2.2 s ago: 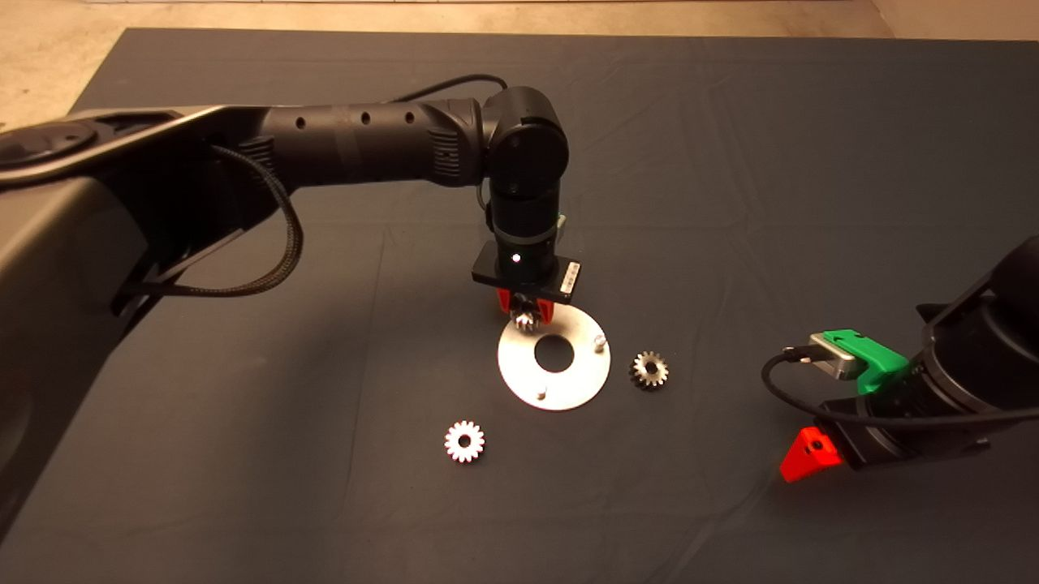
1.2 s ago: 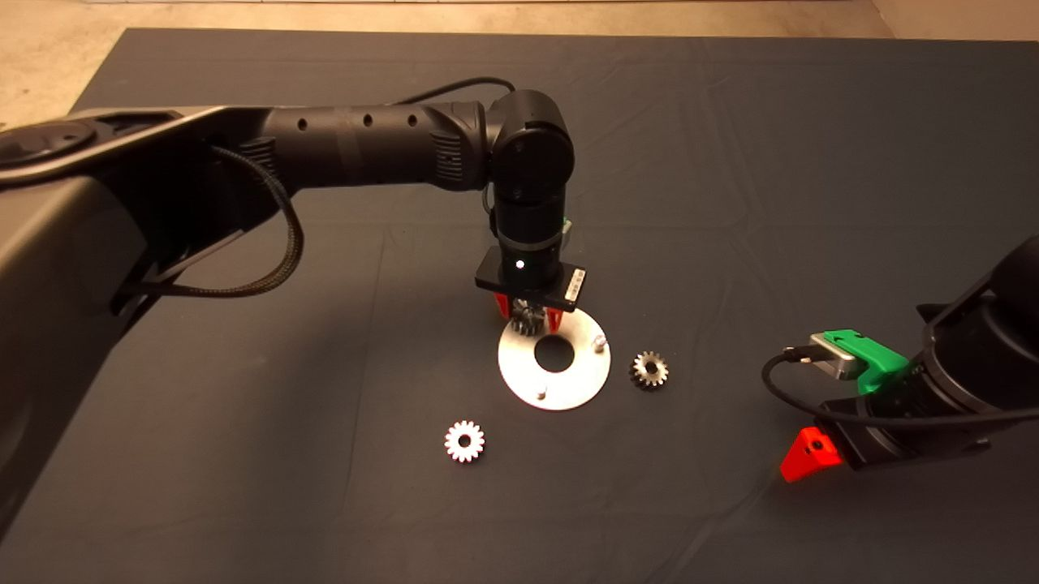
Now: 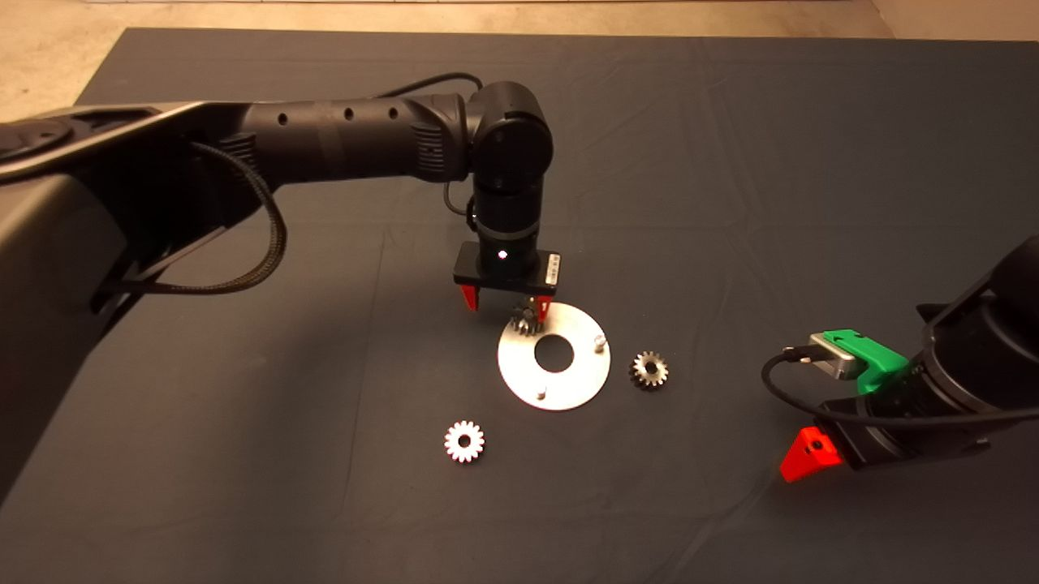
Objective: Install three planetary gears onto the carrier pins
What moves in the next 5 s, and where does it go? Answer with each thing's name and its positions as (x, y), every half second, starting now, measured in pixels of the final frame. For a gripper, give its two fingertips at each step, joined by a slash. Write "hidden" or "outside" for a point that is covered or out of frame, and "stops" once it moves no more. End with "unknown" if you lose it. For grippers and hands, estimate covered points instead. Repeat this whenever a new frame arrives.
robot's left gripper: (486, 313)/(539, 317) (480, 309)/(539, 315) (447, 315)/(510, 319) (431, 350)/(499, 352) (435, 376)/(504, 376) (425, 420)/(494, 417) (428, 439)/(497, 435) (432, 459)/(501, 454) (441, 455)/(508, 451) (444, 446)/(503, 444) (448, 448)/(500, 446)

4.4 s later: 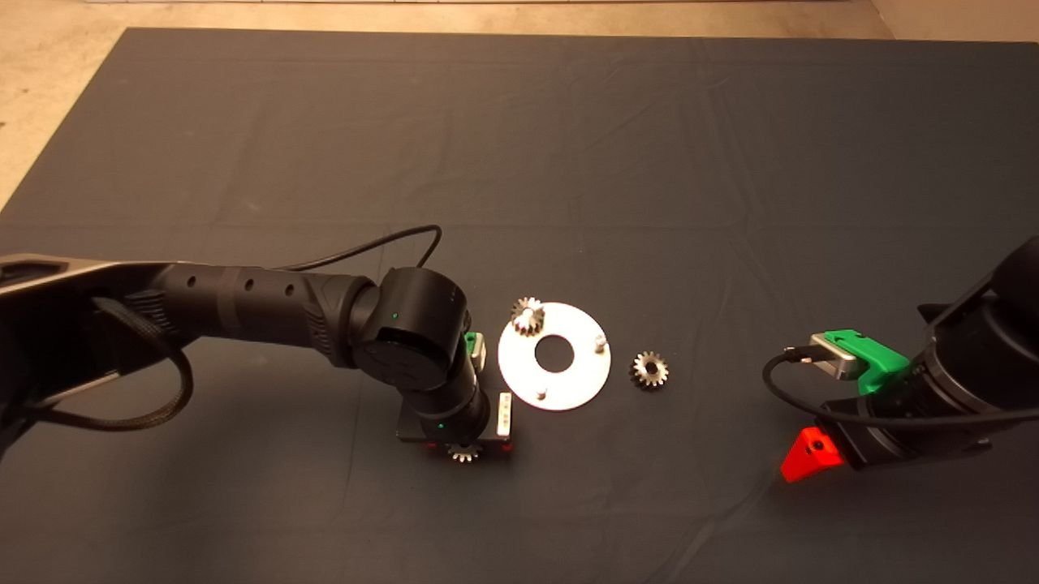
silver metal gear: (464, 441) (464, 441) (464, 441) (464, 441) (464, 441) (465, 442) (466, 443) (467, 443) (472, 445) (475, 441) (487, 418)
robot's left gripper: (443, 446)/(504, 444) (447, 446)/(500, 445) (453, 455)/(501, 453) (455, 456)/(499, 455) (457, 455)/(497, 455) (458, 447)/(491, 448) (460, 447)/(488, 447) (461, 447)/(487, 447) (465, 449)/(489, 450) (470, 451)/(494, 452) (475, 421)/(498, 422)

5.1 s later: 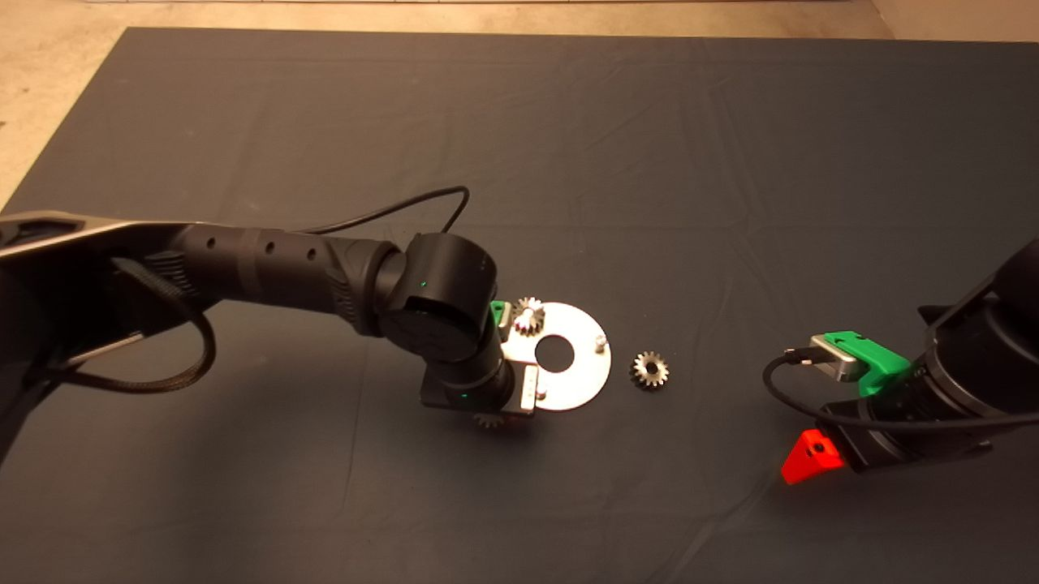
silver metal gear: (490, 410) (517, 397) (519, 394) (515, 393) (515, 379) (523, 385) (541, 386) stops
robot's left gripper: (483, 415)/(506, 416) (510, 400)/(534, 402) (513, 397)/(536, 399) (510, 397)/(533, 398) (508, 382)/(532, 384) (514, 390)/(539, 391) (534, 391)/(558, 393) stops

